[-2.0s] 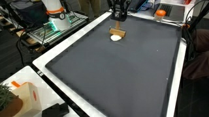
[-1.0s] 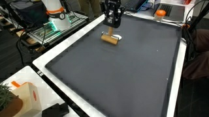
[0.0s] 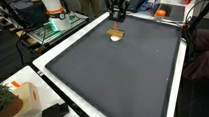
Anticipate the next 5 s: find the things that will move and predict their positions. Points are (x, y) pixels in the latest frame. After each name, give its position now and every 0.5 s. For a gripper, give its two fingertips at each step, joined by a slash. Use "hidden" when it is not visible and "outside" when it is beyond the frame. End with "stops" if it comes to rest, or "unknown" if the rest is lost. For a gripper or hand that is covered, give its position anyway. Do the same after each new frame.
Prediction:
wooden dough roller: (116, 30) (115, 31) (112, 36) (113, 32) (114, 29) (113, 31) (113, 23) (114, 11) (114, 2) (116, 6) (117, 9)
gripper: (113, 17)/(119, 19) (112, 18)/(119, 20) (109, 23)/(116, 24) (111, 19)/(117, 20) (113, 17)/(119, 19) (111, 18)/(117, 20) (106, 23)/(113, 25) outside outside outside outside

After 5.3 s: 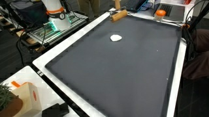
wooden dough roller: (118, 11) (118, 14) (118, 17) (118, 20) (117, 23) (117, 26) (117, 23) (120, 19) (124, 18) (126, 20) (127, 21)
gripper: outside outside (113, 1)/outside (112, 6)/(117, 4) (112, 8)/(117, 6) (111, 12)/(116, 10) (113, 9)/(118, 7) (116, 1)/outside (124, 2)/outside (126, 3)/(132, 1) (128, 5)/(134, 3)

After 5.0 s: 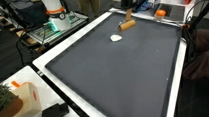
wooden dough roller: (127, 21) (130, 20) (128, 24) (129, 25) (128, 28) (130, 31) (127, 32) (125, 32) (128, 32) (131, 32) (131, 31)
gripper: (128, 5)/(134, 3) (133, 4)/(138, 3) (132, 10)/(137, 8) (134, 11)/(139, 10) (133, 15)/(138, 13) (135, 19)/(140, 17) (134, 22)/(137, 20) (131, 22)/(135, 20) (137, 24)/(141, 21) (136, 26)/(140, 24) (136, 28)/(140, 25)

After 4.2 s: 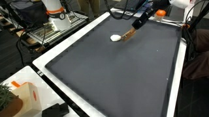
wooden dough roller: (130, 33) (131, 32) (132, 31) (136, 20) (136, 9) (130, 5) (129, 5) (134, 8) (119, 10) (114, 14) (115, 18)
gripper: (138, 25)/(142, 22) (135, 27)/(139, 25) (137, 26)/(141, 24) (145, 5)/(150, 3) outside outside outside outside outside outside/(120, 1) (113, 0)/(119, 2)

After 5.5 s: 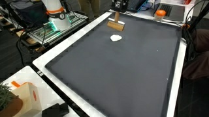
wooden dough roller: (116, 22) (117, 26) (120, 28) (119, 30) (119, 30) (119, 30) (118, 30) (118, 31) (117, 31) (114, 30) (110, 27)
gripper: (115, 7)/(121, 9) (116, 11)/(121, 13) (119, 13)/(124, 15) (119, 15)/(124, 17) (120, 15)/(125, 17) (120, 16)/(125, 18) (120, 16)/(125, 18) (120, 16)/(125, 18) (119, 17)/(124, 19) (117, 18)/(122, 21) (102, 28)/(106, 32)

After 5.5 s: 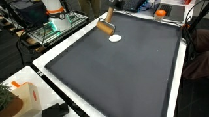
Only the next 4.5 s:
wooden dough roller: (107, 23) (119, 6) (118, 9) (113, 13) (113, 13) (115, 12) (117, 11) (115, 13) (117, 14) (119, 15)
gripper: (109, 4)/(116, 7) outside outside outside outside outside outside outside outside outside

